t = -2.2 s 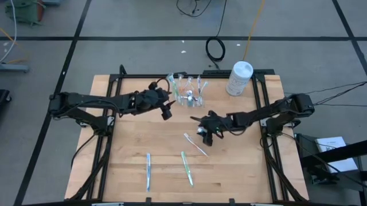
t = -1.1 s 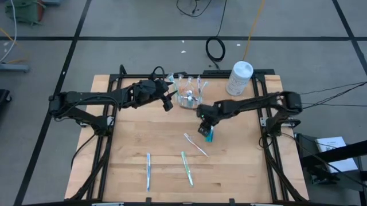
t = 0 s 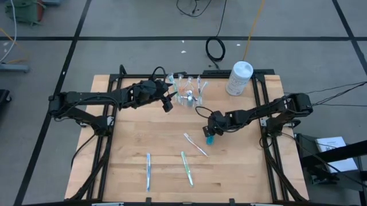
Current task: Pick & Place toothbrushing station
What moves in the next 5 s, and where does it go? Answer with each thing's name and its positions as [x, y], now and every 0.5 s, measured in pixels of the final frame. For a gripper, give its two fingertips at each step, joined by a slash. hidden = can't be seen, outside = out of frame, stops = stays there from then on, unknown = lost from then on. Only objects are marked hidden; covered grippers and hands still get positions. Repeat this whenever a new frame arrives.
small teal mouthwash bottle: [210, 137] [211, 139] [202, 134] [192, 115] [185, 102] [184, 97] [185, 94] [184, 93] [183, 94] [184, 96] [186, 98]
robot's right gripper: [208, 132]/[213, 130] [208, 132]/[211, 131] [200, 131]/[202, 130] [187, 104]/[188, 102] [179, 101]/[180, 98] [182, 89]/[185, 87] stops

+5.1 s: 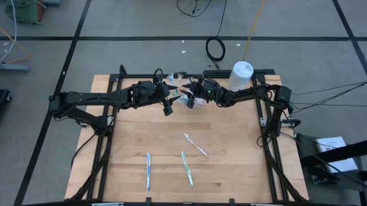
white and pink toothbrush: [196, 145] [196, 145] [196, 145] [196, 145] [196, 145] [196, 144] [196, 142] [194, 130] [193, 107] [193, 92] [193, 87]
robot's left gripper: [178, 88]/[180, 96] [177, 88]/[180, 97] [176, 92]/[179, 100] [176, 100]/[178, 108] [175, 105]/[176, 114] [175, 105]/[176, 113] [175, 105]/[176, 113] [175, 105]/[177, 113] [171, 89]/[175, 97] [171, 88]/[175, 97] [168, 92]/[172, 100]
robot's right gripper: [180, 90]/[182, 86] [180, 91]/[181, 87] [187, 106]/[188, 101] [190, 135]/[191, 130] [187, 139]/[188, 135] [187, 140]/[189, 136] [189, 141]/[189, 140] [186, 135]/[186, 135] [182, 106]/[182, 105] [185, 83]/[186, 83] [187, 81]/[187, 81]

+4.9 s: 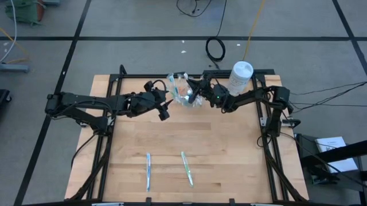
small teal mouthwash bottle: [188, 101] [188, 101] [188, 101] [189, 101] [189, 102] [190, 102] [193, 102] [196, 102] stops
white and pink toothbrush: [192, 86] [194, 89] [195, 91] [196, 93] [197, 94] [201, 94] [205, 93] [209, 91] stops
clear organizer with toiletries: [190, 99] [190, 99] [190, 99] [191, 99] [191, 100] [192, 100] [194, 100] [197, 100] stops
robot's left gripper: [169, 91]/[173, 99] [168, 96]/[172, 103] [168, 97]/[172, 104] [170, 95]/[174, 103] [170, 95]/[174, 103] [170, 95]/[174, 103] [170, 95]/[174, 103] [170, 96]/[174, 103] [170, 96]/[174, 104] [171, 99]/[175, 107] [171, 99]/[175, 107]
robot's right gripper: [187, 80]/[187, 80] [191, 84]/[191, 84] [192, 85]/[193, 84] [192, 88]/[192, 87] [193, 88]/[194, 88] [199, 93]/[199, 93] [204, 95]/[204, 94] [205, 91]/[207, 90] [203, 92]/[208, 90] [197, 96]/[202, 93] [195, 91]/[201, 87]

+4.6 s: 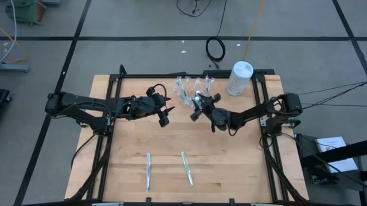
robot's left gripper: [171, 99]/[175, 107] [171, 99]/[175, 107] [171, 99]/[174, 107] [170, 100]/[174, 107] [172, 107]/[175, 113] [170, 120]/[173, 127] [158, 142]/[162, 148] [153, 160]/[158, 165] [148, 166]/[154, 170] [143, 166]/[150, 169] [145, 166]/[149, 167]
robot's right gripper: [193, 98]/[198, 94] [198, 89]/[204, 86] [200, 91]/[206, 88] [195, 101]/[200, 96] [195, 117]/[197, 111] [196, 131]/[197, 124] stops

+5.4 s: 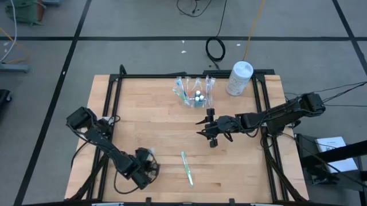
blue toothbrush: [151, 165] [169, 147] [178, 137] [184, 125] [187, 109] [187, 98] [188, 88] [189, 89] [189, 92] stops
robot's left gripper: [149, 164]/[150, 164] [170, 145]/[170, 146] [181, 135]/[181, 136] [184, 127]/[185, 127] [188, 107]/[189, 108] [187, 89]/[188, 89] [188, 87]/[189, 88] [190, 89]/[191, 89] [190, 92]/[191, 93] [189, 96]/[190, 96] [192, 98]/[193, 99]
robot's right gripper: [197, 131]/[196, 124] [196, 131]/[196, 124] [202, 133]/[203, 126] [203, 133]/[205, 126] [203, 133]/[205, 126] [203, 132]/[204, 125] [202, 128]/[203, 121] [202, 121]/[203, 114] [202, 117]/[204, 111] stops

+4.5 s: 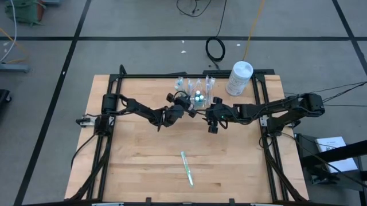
robot's left gripper: [189, 96]/[190, 96] [192, 98]/[193, 99] [190, 98]/[194, 101] [186, 99]/[191, 104] [173, 101]/[177, 107] [161, 97]/[164, 103] [153, 98]/[157, 104] [160, 100]/[163, 106] stops
robot's right gripper: [202, 117]/[204, 111] [202, 117]/[204, 111] [202, 118]/[204, 111] [202, 118]/[204, 111] [202, 117]/[204, 111] [201, 117]/[204, 111] [201, 121]/[204, 116] [201, 132]/[202, 126] [192, 139]/[194, 133] [186, 151]/[187, 145] [183, 164]/[184, 158]

